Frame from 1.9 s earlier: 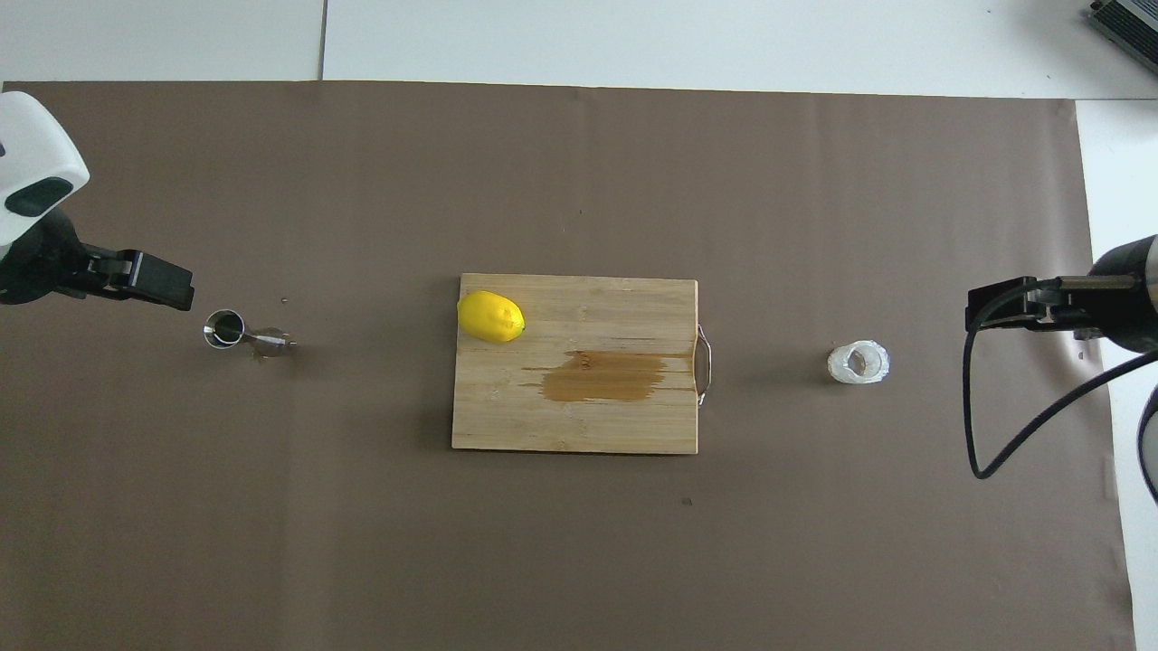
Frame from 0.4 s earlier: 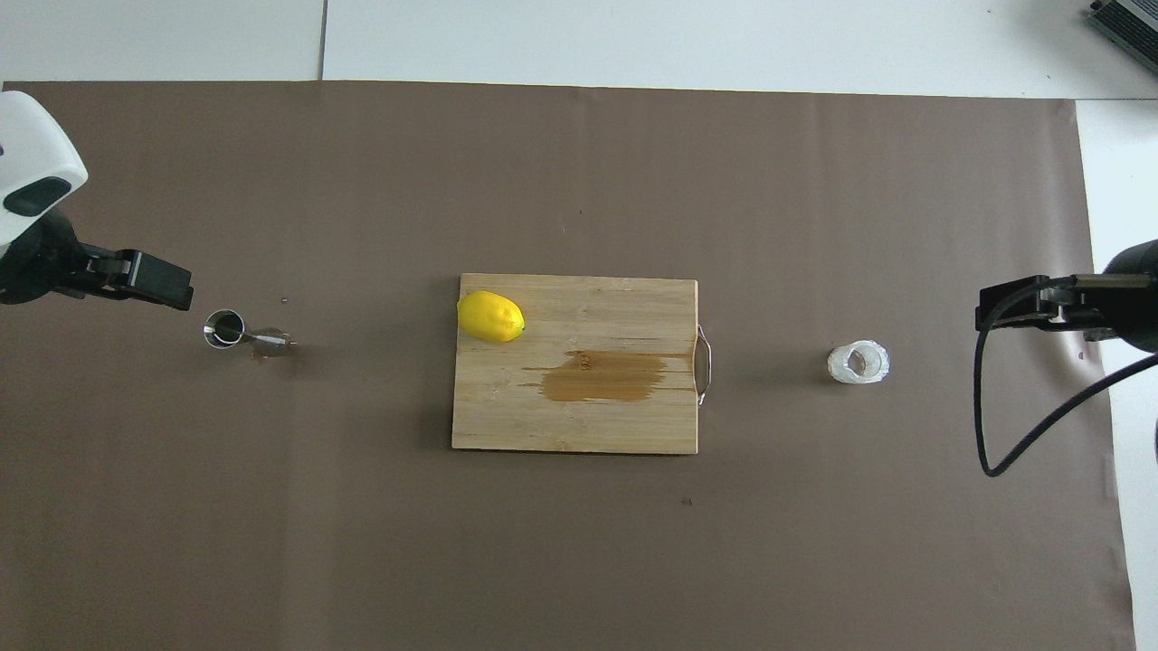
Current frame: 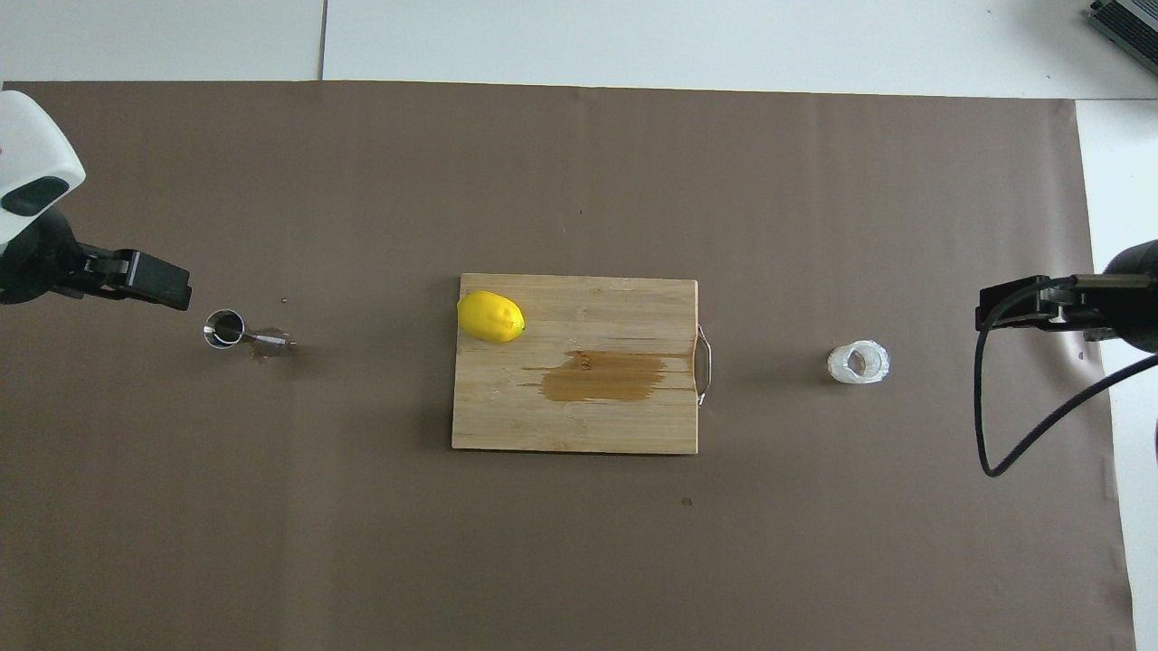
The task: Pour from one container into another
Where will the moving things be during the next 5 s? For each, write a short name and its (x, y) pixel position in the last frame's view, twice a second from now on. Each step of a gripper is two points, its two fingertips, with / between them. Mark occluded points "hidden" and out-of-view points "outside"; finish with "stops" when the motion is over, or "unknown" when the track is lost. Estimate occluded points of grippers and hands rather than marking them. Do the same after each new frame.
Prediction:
robot's left gripper: (179, 296)/(80, 287) (154, 300)/(57, 297) (146, 299)/(54, 306) (139, 287)/(61, 327) (78, 275)/(40, 342) (99, 296)/(85, 368) (123, 313)/(125, 383) (165, 309)/(165, 379) (184, 297)/(185, 365) (210, 289)/(218, 355) (218, 286)/(227, 353)

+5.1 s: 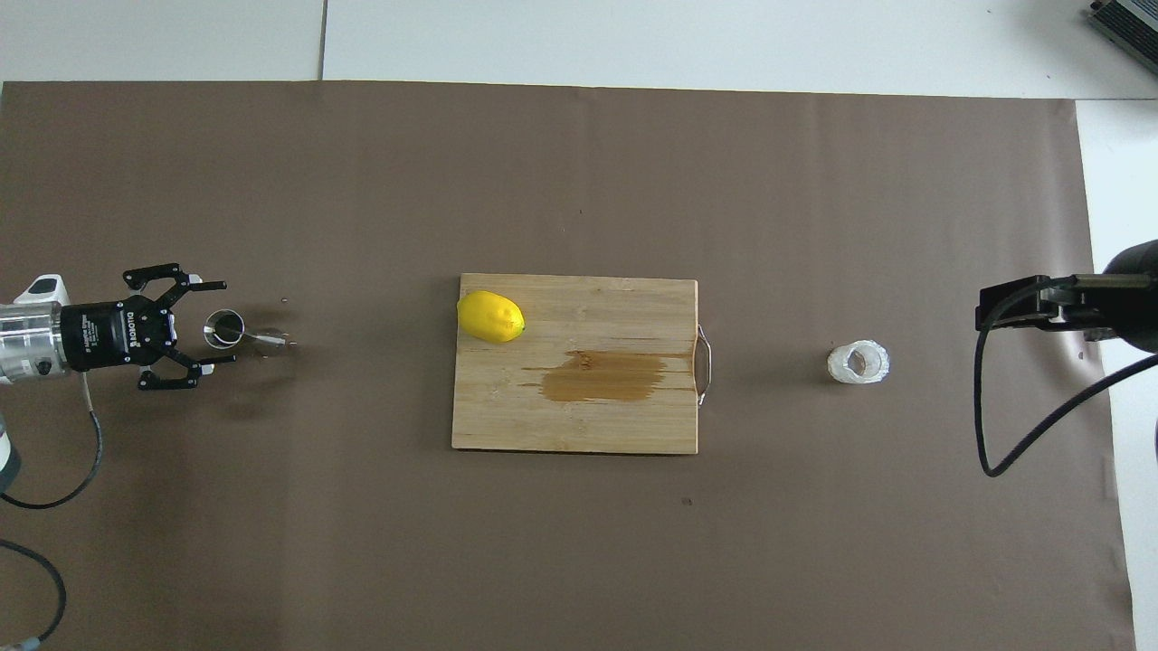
robot's left gripper: (225, 287)/(235, 354) (231, 292)/(243, 359) (234, 292)/(247, 359) (235, 293)/(248, 355) (239, 297)/(250, 354) (242, 301)/(251, 350) stops

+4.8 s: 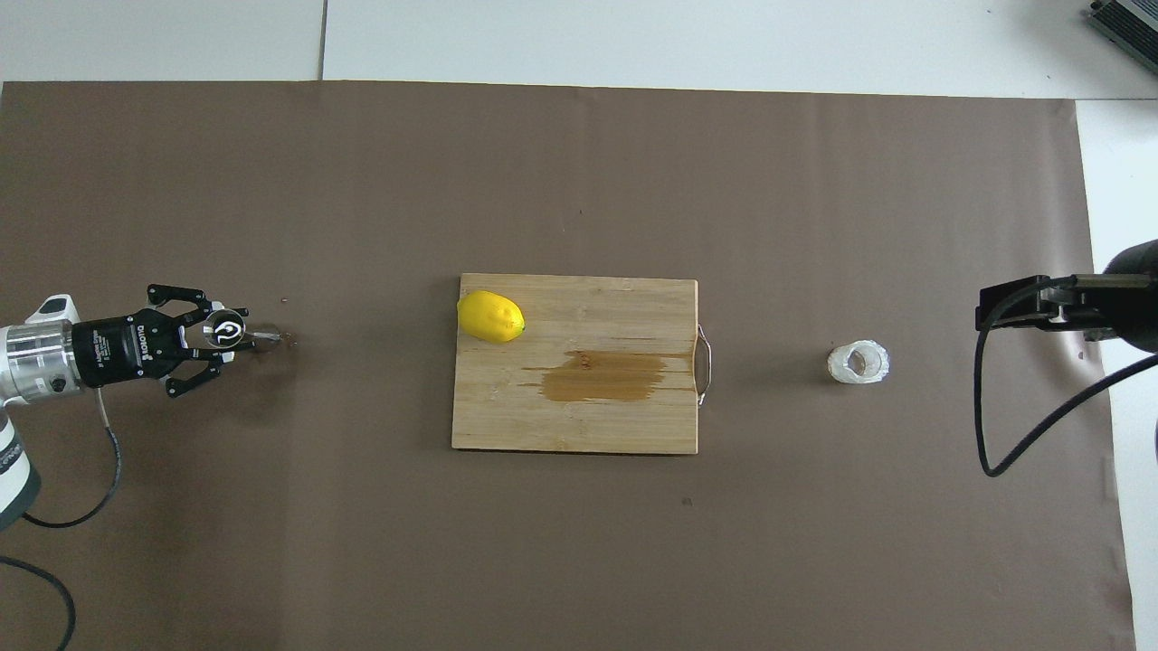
steel jigger: (242, 333) (241, 330) (261, 322) (291, 308) (377, 278) (484, 272) (569, 302) (600, 332) (611, 349) stops
robot's left gripper: (244, 311)/(250, 340) (240, 308)/(247, 337) (244, 298)/(250, 329) (305, 287)/(307, 319) (409, 239)/(417, 273) (541, 245)/(555, 277) (585, 283)/(599, 312) (607, 308)/(622, 335) (615, 323)/(630, 350) (617, 332)/(631, 358) (614, 332)/(629, 360)

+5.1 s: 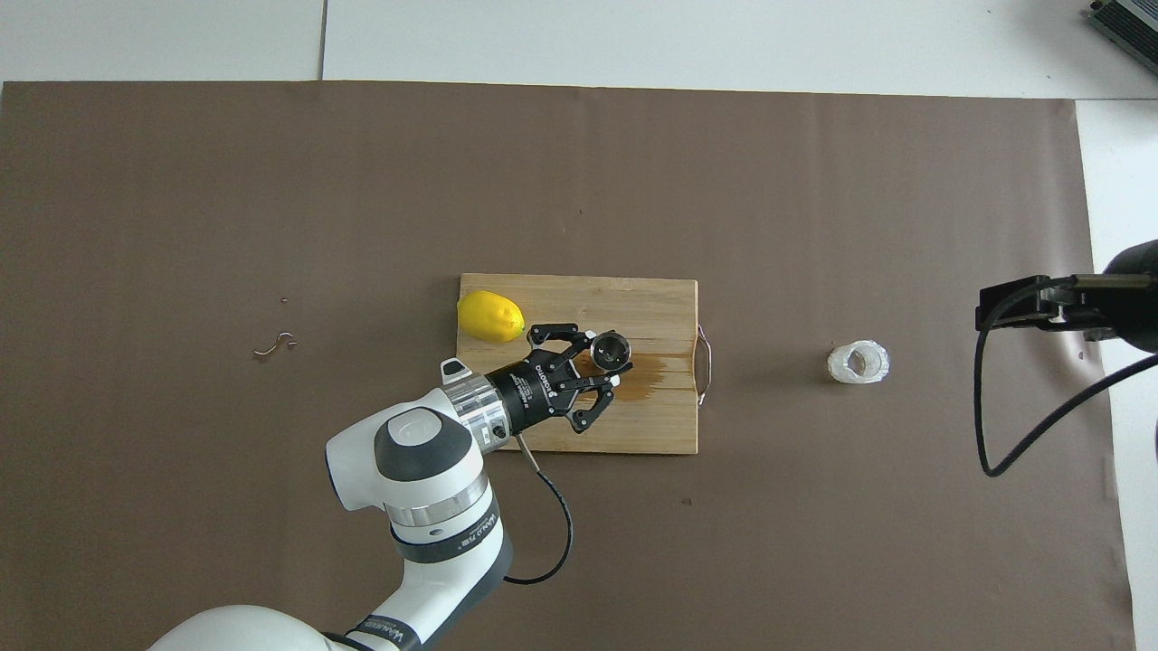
robot's left gripper: (612, 331)/(629, 361) (593, 321)/(627, 380) (593, 324)/(624, 385) (597, 329)/(621, 392) (589, 322)/(611, 388) (574, 326)/(587, 394) (513, 329)/(508, 402) (428, 321)/(403, 397) (368, 302)/(327, 374) (308, 291)/(238, 346) (272, 279)/(186, 296)
robot's right gripper: (1084, 326)/(986, 316) (1084, 326)/(986, 316) (1084, 326)/(986, 316) (1084, 326)/(986, 316) (1089, 329)/(990, 325) (1080, 329)/(986, 342) (1049, 334)/(969, 369) (1022, 346)/(964, 400) (990, 333)/(955, 399) (954, 321)/(933, 388) (920, 325)/(911, 389)

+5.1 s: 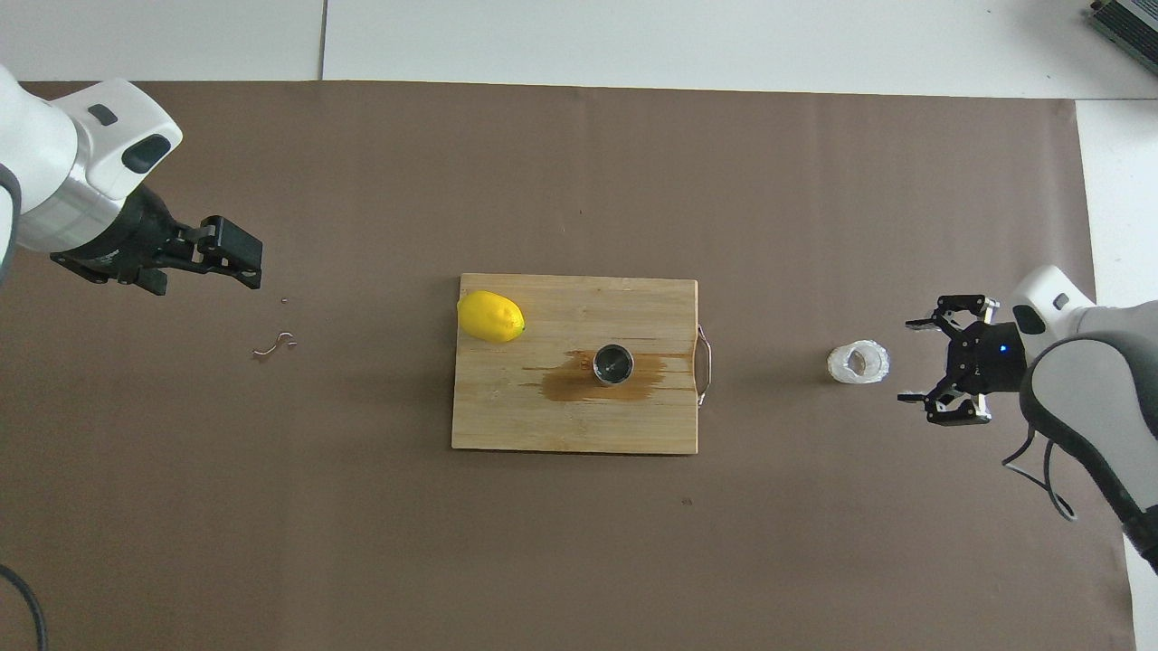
small clear glass: (858, 363) (858, 363) (858, 364) (857, 365) (856, 367) (849, 365) (838, 356) (819, 338) (782, 324) (751, 317) (702, 320)
robot's left gripper: (253, 278)/(165, 285) (211, 279)/(115, 277) (162, 276)/(65, 281) (140, 279)/(44, 273) (108, 299)/(6, 294) (117, 299)/(14, 298) (124, 285)/(22, 282) (120, 278)/(18, 275) stops
robot's right gripper: (911, 328)/(904, 392) (895, 336)/(893, 398) (881, 340)/(877, 400) (867, 338)/(862, 397) (863, 342)/(858, 391) (854, 349)/(851, 379) (844, 338)/(841, 369) (825, 318)/(822, 351) (791, 305)/(787, 340) (767, 297)/(761, 333) (722, 298)/(715, 337)

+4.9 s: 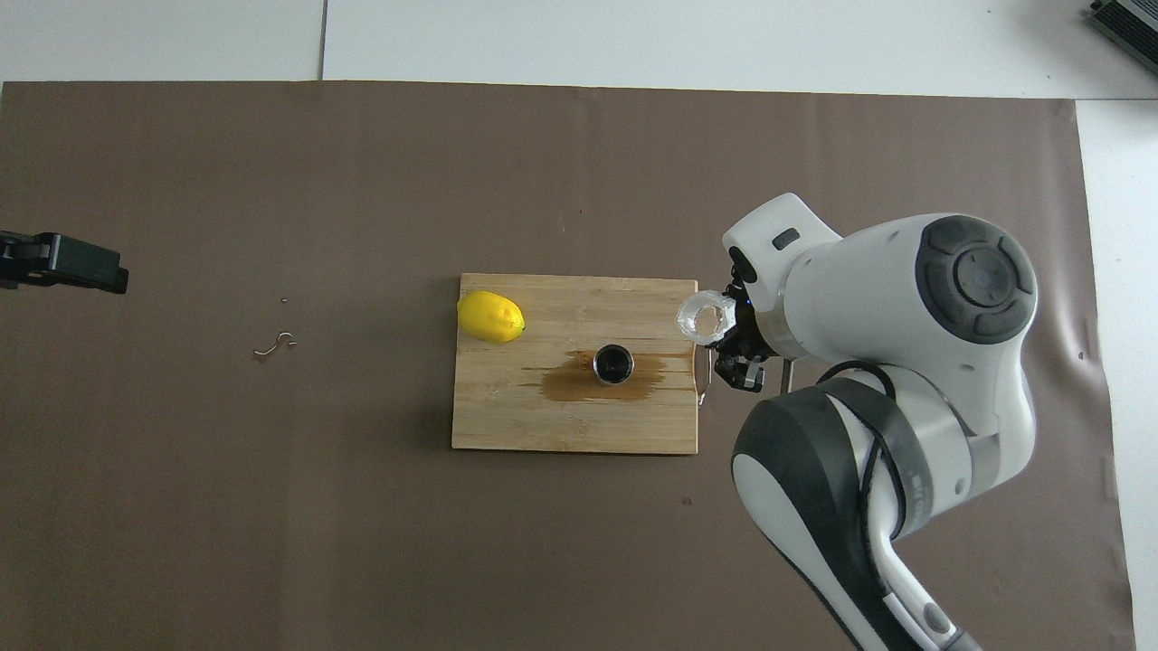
small clear glass: (707, 318) (677, 329) hidden hidden (669, 335) (671, 333) (670, 335) (671, 337) (671, 333) (666, 331) (655, 335)
robot's right gripper: (731, 298)/(724, 336) (700, 306)/(695, 343) (691, 309)/(688, 346) (678, 314)/(678, 351) (676, 314)/(678, 350) (678, 307)/(682, 343) (675, 310)/(679, 346) (680, 310)/(682, 346) (679, 304)/(681, 340) (674, 301)/(677, 337) (664, 306)/(668, 341)

